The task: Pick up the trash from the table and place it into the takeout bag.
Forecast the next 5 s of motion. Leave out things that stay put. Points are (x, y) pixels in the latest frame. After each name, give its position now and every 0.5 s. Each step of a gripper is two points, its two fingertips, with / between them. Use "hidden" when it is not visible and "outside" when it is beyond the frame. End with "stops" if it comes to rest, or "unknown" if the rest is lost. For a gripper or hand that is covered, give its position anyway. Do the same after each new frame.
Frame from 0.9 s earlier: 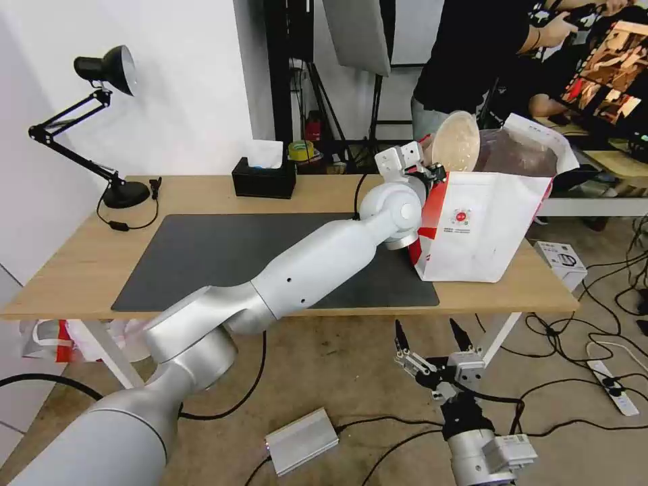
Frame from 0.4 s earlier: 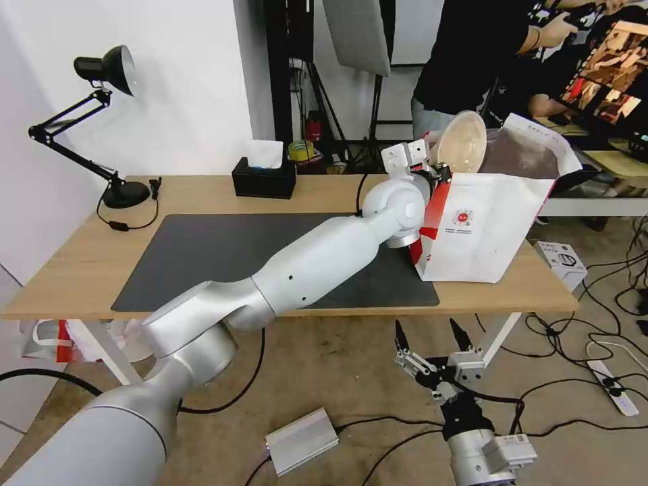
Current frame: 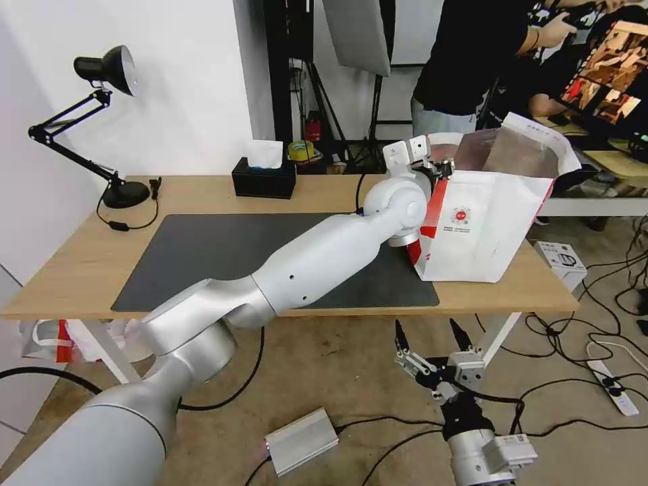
robot's left gripper: (430, 164)/(452, 157) (416, 152)/(462, 139) (361, 132)/(406, 117) (336, 139)/(382, 133) (299, 154)/(347, 152) (245, 179)/(293, 176) (220, 205)/(271, 204) (218, 248)/(273, 248) (207, 282)/(266, 281) (211, 312)/(270, 309) (207, 322)/(266, 316)

